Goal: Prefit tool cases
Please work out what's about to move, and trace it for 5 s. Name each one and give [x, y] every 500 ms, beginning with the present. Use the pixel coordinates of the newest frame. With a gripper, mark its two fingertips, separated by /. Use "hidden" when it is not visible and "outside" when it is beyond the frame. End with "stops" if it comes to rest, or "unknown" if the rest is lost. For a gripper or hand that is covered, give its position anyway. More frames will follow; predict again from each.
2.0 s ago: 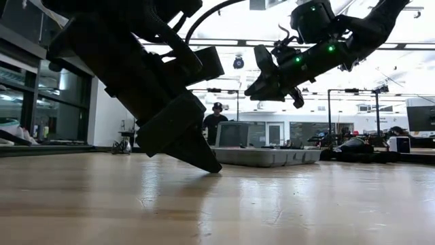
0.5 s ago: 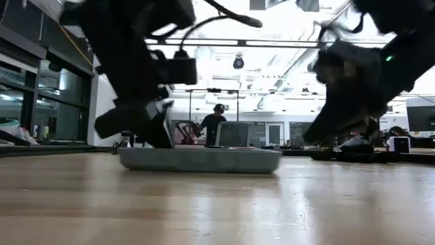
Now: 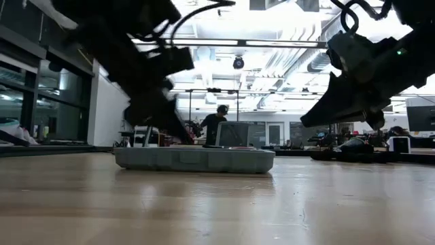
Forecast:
gray plastic tool case: [195, 160] [195, 160] [192, 160] [192, 160] [193, 160] [191, 160] [183, 161] stops
red tape measure with black strap: [240, 152] [240, 152] [239, 152] [239, 152] [239, 152] [239, 148] [244, 124] [273, 67] [278, 91] [278, 112] [289, 128]
robot's left gripper: [194, 138]/[194, 138] [191, 148]/[190, 147] [181, 125]/[181, 128] [136, 116]/[139, 115] [140, 132]/[143, 131] [156, 146]/[160, 146] stops
robot's right gripper: [304, 122]/[304, 122] [260, 124]/[262, 126] [228, 115]/[229, 116] [204, 142]/[206, 140] [212, 151]/[214, 150] [215, 144]/[215, 144] [222, 73]/[222, 73] [255, 27]/[255, 27] [271, 51]/[271, 51] [282, 75]/[282, 75] [287, 102]/[287, 102]

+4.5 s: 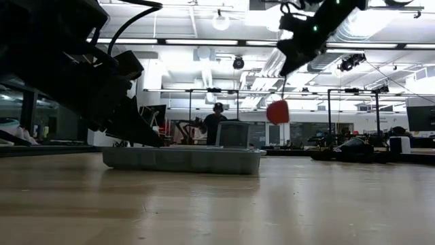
red tape measure with black strap: [278, 112] [289, 128] [300, 143] [305, 143] [296, 144] [285, 143] [295, 147] [294, 147] [300, 147] stops
robot's left gripper: [158, 144]/[162, 143] [158, 144]/[162, 143] [158, 144]/[162, 143] [158, 144]/[162, 143] [158, 143]/[162, 143] [158, 144]/[162, 143] [158, 144]/[162, 143] [158, 144]/[162, 143] [158, 144]/[162, 143] [168, 131]/[171, 132] [198, 120]/[201, 122]
robot's right gripper: [282, 75]/[282, 75] [287, 102]/[287, 102] [289, 104]/[289, 104] [288, 105]/[288, 105] [288, 105]/[288, 105] [289, 105]/[289, 105] [287, 105]/[290, 105] [287, 105]/[292, 105] [287, 108]/[292, 108] [287, 122]/[291, 126] [293, 102]/[297, 107]

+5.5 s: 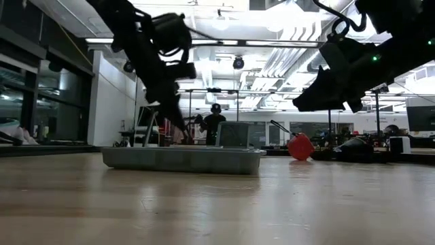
gray plastic tool case: [183, 161] [183, 161] [183, 161] [206, 159] [227, 159] stops
black tape roll: hidden hidden hidden hidden [177, 127] [160, 129] [142, 145] [134, 151] [130, 153] stops
robot's left gripper: [184, 127]/[184, 129] [175, 132]/[171, 135] [174, 155]/[170, 158] [172, 161]/[172, 161] [174, 133]/[174, 133] [164, 129]/[164, 129] [143, 131]/[142, 133] [146, 105]/[147, 108] [182, 103]/[183, 103] [184, 149]/[185, 154] [182, 160]/[182, 161]
robot's right gripper: [294, 103]/[299, 107] [293, 139]/[297, 142] [282, 136]/[286, 140] [282, 137]/[286, 140] [282, 137]/[286, 141] [283, 139]/[287, 142] stops

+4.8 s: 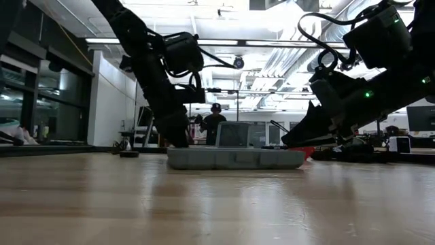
gray plastic tool case: [236, 159] [223, 159] [223, 159] [224, 159] [227, 159] [230, 159] [241, 159] [245, 159] [250, 159] [247, 159] [235, 159]
robot's left gripper: [183, 156]/[184, 159] [187, 154]/[187, 155] [199, 131]/[199, 131] [202, 132]/[202, 132] [186, 140]/[185, 143] [191, 151]/[191, 155] [202, 143]/[202, 146] [223, 129]/[225, 131] [232, 143]/[235, 146] [221, 159]/[223, 163] [216, 151]/[217, 154]

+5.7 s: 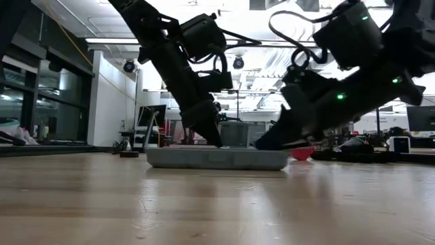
gray plastic tool case: [217, 159] [208, 159] [198, 159] [194, 158] [199, 158] [204, 158] [208, 158] [211, 158] [215, 158] stops
robot's left gripper: [220, 139]/[222, 144] [214, 138]/[215, 143] [206, 149]/[204, 152] [198, 161]/[196, 166] [206, 143]/[206, 152] [204, 138]/[204, 149] [193, 127]/[193, 134] [201, 144]/[200, 147] [202, 146]/[202, 153] [207, 137]/[208, 145] [204, 122]/[206, 129]
robot's right gripper: [259, 152]/[264, 154] [240, 158]/[245, 159] [241, 160]/[246, 161] [241, 160]/[246, 162] [242, 160]/[247, 162] [243, 161]/[248, 163] [243, 161]/[248, 163] [243, 161]/[248, 163] [243, 161]/[248, 163] [243, 159]/[249, 161] [231, 124]/[236, 128]

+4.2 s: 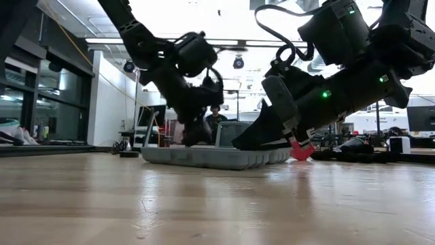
gray plastic tool case: [216, 158] [216, 158] [217, 158] [228, 159] [243, 160] [260, 160] [266, 160] [258, 160] [251, 161] [243, 160] [237, 160]
robot's left gripper: [210, 133]/[212, 140] [203, 139]/[204, 146] [185, 124]/[186, 131] [166, 157]/[167, 161] [167, 154]/[168, 159] [195, 124]/[197, 125] [198, 114]/[201, 115] [197, 126]/[199, 128] [190, 154]/[191, 158] [186, 167]/[187, 169] [199, 148]/[199, 148]
robot's right gripper: [243, 161]/[249, 163] [238, 146]/[243, 149] [237, 128]/[242, 130] [245, 141]/[247, 141] [253, 124]/[253, 124] [272, 140]/[272, 140] [273, 163]/[273, 163] [266, 165]/[266, 165] [266, 164]/[266, 164] [265, 164]/[265, 164] [255, 157]/[255, 157]

